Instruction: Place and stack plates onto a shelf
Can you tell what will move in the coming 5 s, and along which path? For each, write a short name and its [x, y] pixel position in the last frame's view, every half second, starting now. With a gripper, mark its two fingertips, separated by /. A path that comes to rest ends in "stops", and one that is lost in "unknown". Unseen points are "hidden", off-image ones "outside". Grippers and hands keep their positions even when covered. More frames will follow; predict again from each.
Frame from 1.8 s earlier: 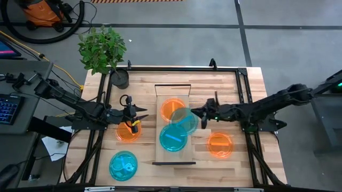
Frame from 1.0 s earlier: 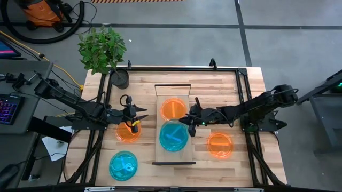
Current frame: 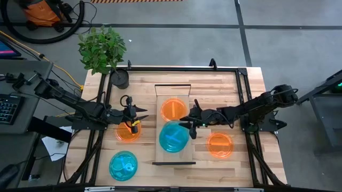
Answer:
robot's left gripper: [148, 111]/[148, 115] [148, 111]/[148, 115] [148, 111]/[148, 115] [148, 111]/[148, 115] [148, 111]/[149, 115] [148, 111]/[149, 115] [148, 111]/[149, 115] [148, 110]/[149, 115] [149, 113]/[149, 118] [144, 111]/[145, 115] [139, 116]/[138, 120]
robot's right gripper: [179, 124]/[180, 121] [180, 126]/[181, 121] [185, 122]/[186, 120] [186, 125]/[186, 125] [186, 126]/[186, 126] [186, 129]/[186, 129] [186, 125]/[186, 125] [184, 126]/[184, 126] [185, 121]/[185, 121] [192, 112]/[192, 112] [192, 111]/[192, 111]

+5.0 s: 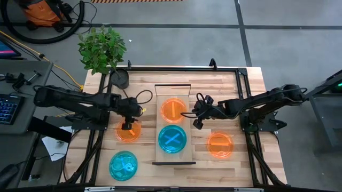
translucent orange plate: [129, 130] [128, 131] [130, 132] [138, 132] [153, 121] [170, 109] [174, 108] [174, 110] stops
robot's left gripper: [139, 116]/[138, 120] [140, 120]/[139, 123] [139, 123]/[137, 126] [139, 121]/[139, 121] [150, 103]/[150, 103] [159, 101]/[159, 101] [164, 100]/[164, 100] [165, 102]/[165, 102] [164, 101]/[166, 104] [158, 101]/[159, 105] [147, 100]/[148, 105]
robot's right gripper: [192, 111]/[192, 111] [192, 111]/[192, 111] [192, 111]/[192, 111] [192, 111]/[192, 111] [192, 112]/[192, 112] [196, 104]/[196, 104] [197, 105]/[197, 105] [197, 104]/[197, 104] [197, 103]/[197, 103] [200, 105]/[200, 105] [210, 117]/[210, 117]

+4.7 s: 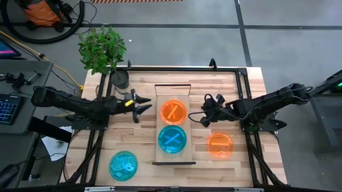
translucent orange plate: [220, 145] [220, 145] [220, 145] [219, 145] [215, 144] [214, 145] [214, 146] [213, 146] [212, 146] [210, 147] [205, 131]
robot's left gripper: [151, 100]/[152, 105] [148, 102]/[148, 107] [148, 104]/[148, 109] stops
robot's right gripper: [201, 108]/[201, 108] [214, 124]/[215, 122] [227, 134]/[230, 132] [225, 137]/[228, 135] [224, 134]/[224, 134] [225, 132]/[225, 132] [222, 137]/[224, 135] [220, 141]/[224, 138] [222, 142]/[222, 142] [221, 140]/[221, 140] [218, 126]/[218, 126]

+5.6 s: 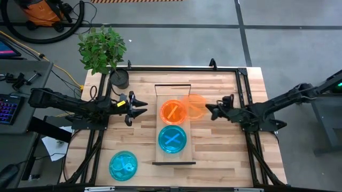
translucent orange plate: [193, 107] [180, 106] [175, 108] [171, 110] stops
robot's left gripper: [148, 105]/[147, 110] [148, 105]/[148, 110] [148, 105]/[148, 110] [148, 105]/[148, 110] [148, 105]/[148, 110] [148, 105]/[148, 110] [151, 114]/[150, 119] [138, 141]/[136, 146] [135, 149]/[131, 154] [133, 154]/[130, 158] [134, 155]/[134, 155]
robot's right gripper: [206, 105]/[206, 105] [194, 104]/[194, 104] [186, 106]/[186, 106] [184, 107]/[184, 107] [181, 111]/[184, 107] [188, 104]/[192, 98] [190, 99]/[195, 93] [190, 100]/[194, 95] stops

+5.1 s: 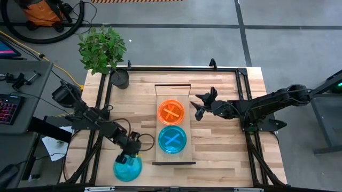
translucent blue plate: [128, 167] [134, 156] [137, 145] [139, 138] [141, 133] [142, 128] [148, 124] [159, 123] [170, 133] [172, 138] [172, 142]
robot's left gripper: [134, 154]/[134, 154] [136, 143]/[136, 143] [135, 128]/[135, 128] [135, 125]/[135, 125] [136, 121]/[136, 121] [137, 118]/[137, 118] [140, 111]/[140, 111] [154, 111]/[154, 111] [164, 119]/[164, 119] [166, 123]/[166, 123] [168, 126]/[168, 128]

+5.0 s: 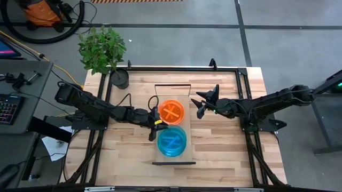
robot's left gripper: [168, 126]/[168, 128] [167, 122]/[167, 127] [150, 113]/[149, 119] [141, 107]/[141, 108] [140, 112]/[140, 112] [140, 113]/[140, 113] [140, 112]/[140, 112] [140, 111]/[140, 111] [140, 111]/[140, 111] [140, 111]/[140, 111] [137, 111]/[137, 111]
robot's right gripper: [192, 99]/[196, 94] [192, 100]/[196, 94] [191, 102]/[195, 96] [191, 102]/[195, 96] [191, 102]/[195, 96] [192, 102]/[196, 96] [203, 100]/[208, 95] [209, 96]/[212, 92] [209, 101]/[209, 101] [211, 108]/[211, 108] [211, 110]/[211, 110]

